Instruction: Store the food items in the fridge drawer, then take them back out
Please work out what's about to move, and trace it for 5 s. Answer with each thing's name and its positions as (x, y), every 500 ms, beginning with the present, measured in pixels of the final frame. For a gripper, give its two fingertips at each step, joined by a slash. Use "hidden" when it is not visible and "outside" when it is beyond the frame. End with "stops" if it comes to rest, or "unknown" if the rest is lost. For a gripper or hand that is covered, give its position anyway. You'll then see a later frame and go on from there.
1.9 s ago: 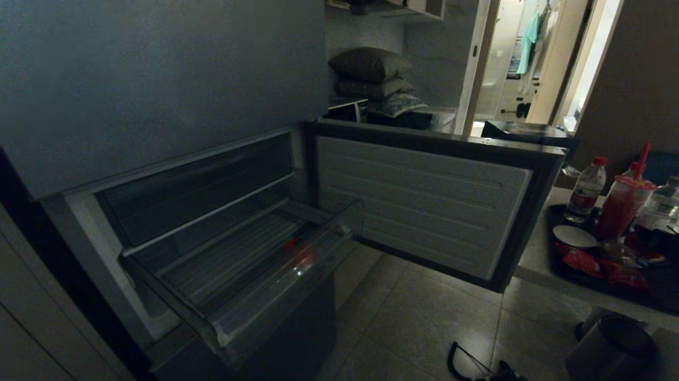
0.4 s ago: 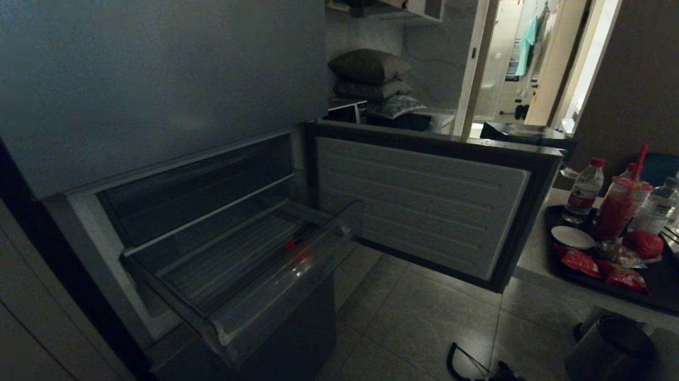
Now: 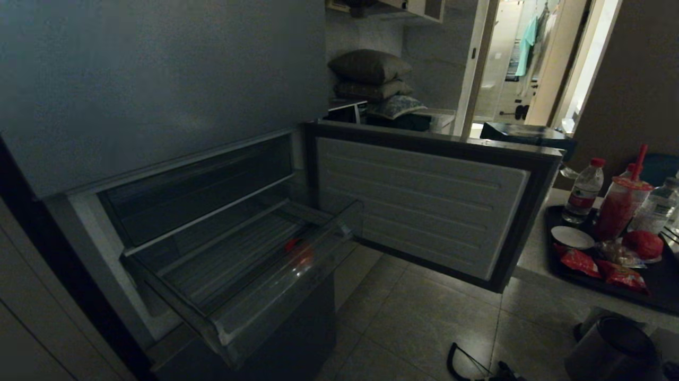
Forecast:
red bell pepper: (299, 253) (300, 253) (312, 252) (386, 251) (456, 262) (497, 276) (507, 290) (518, 304) stops
clear plastic fridge drawer: (248, 271) (249, 271) (264, 268) (346, 255) (423, 260) (468, 272) (477, 287) (486, 302) stops
robot's right gripper: (667, 361)/(668, 361) outside outside outside outside outside outside outside outside outside (622, 281)/(623, 281)

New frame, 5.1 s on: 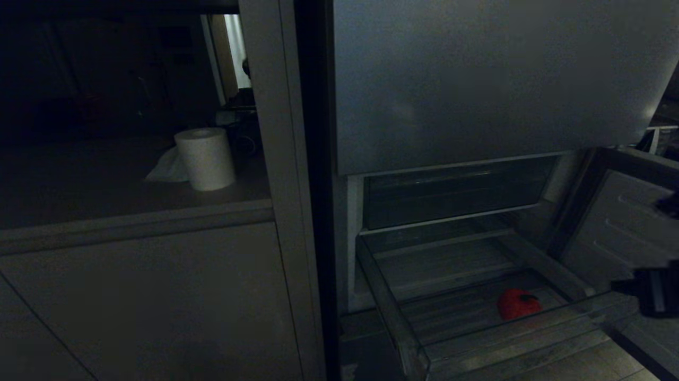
red bell pepper: (520, 307) (520, 307) (520, 307) (520, 307) (520, 307) (520, 307) (523, 307) (531, 288) (551, 262) (600, 240) hidden
robot's right gripper: (604, 278)/(606, 278) (528, 269)/(542, 269) (504, 284)/(538, 285) (495, 300)/(537, 302) (490, 296)/(534, 297) (489, 301)/(533, 300) (495, 304)/(524, 303) (493, 287)/(522, 287) (503, 255)/(532, 257) (559, 226)/(595, 228) outside

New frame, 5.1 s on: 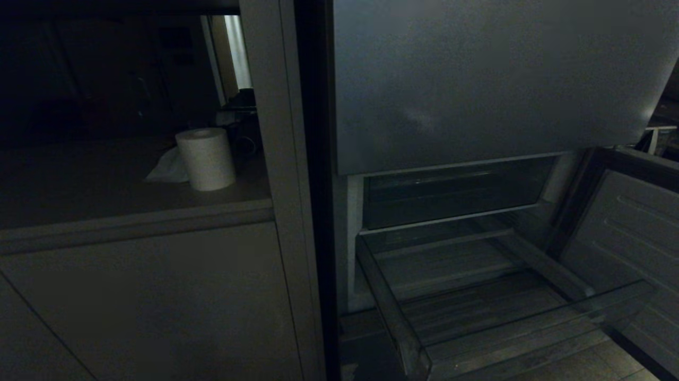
clear plastic fridge drawer: (488, 305) (488, 305) (488, 305) (487, 305) (482, 304) (404, 294) (326, 289) (309, 289) (303, 290) stops

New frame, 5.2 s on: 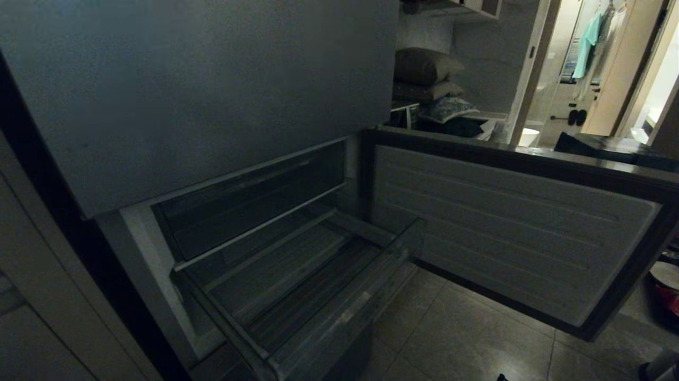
robot's right gripper: outside outside outside outside (668, 250)/outside (665, 254)/outside (661, 254)/outside (662, 251)/outside outside outside outside

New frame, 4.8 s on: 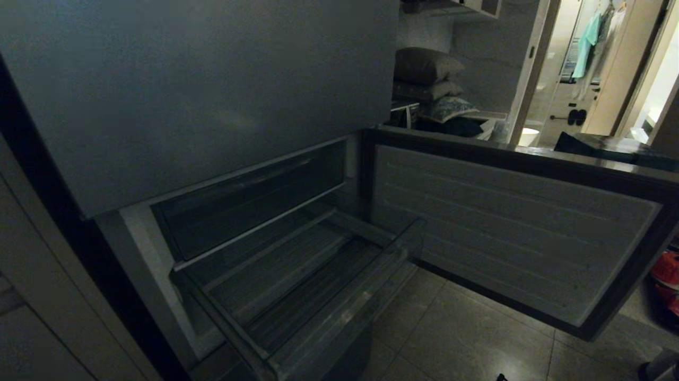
clear plastic fridge drawer: (303, 290) (303, 290) (303, 290) (303, 290) (303, 290) (360, 286) (446, 296) (539, 315) (567, 321) (567, 321) (551, 299)
robot's right gripper: outside outside outside outside outside outside outside outside outside outside (578, 359)/(580, 359)

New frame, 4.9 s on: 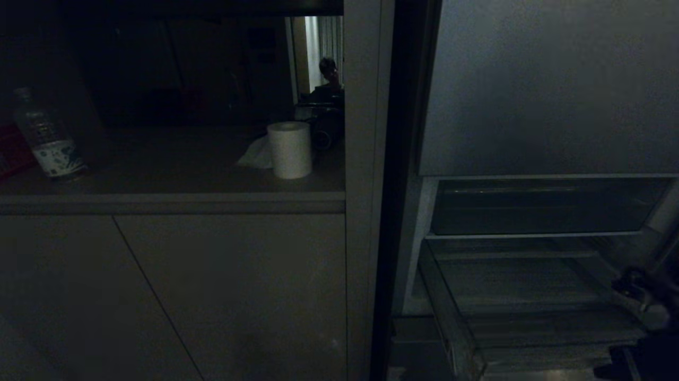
clear plastic fridge drawer: (554, 304) (532, 272) (526, 264) (526, 264) (525, 262) (523, 260) (521, 258) (510, 244) (496, 227) (482, 210) (407, 202)
robot's right gripper: (590, 364)/(591, 364) (523, 301)/(524, 301) (545, 301)/(546, 302) (648, 338)/(649, 338) outside outside stops

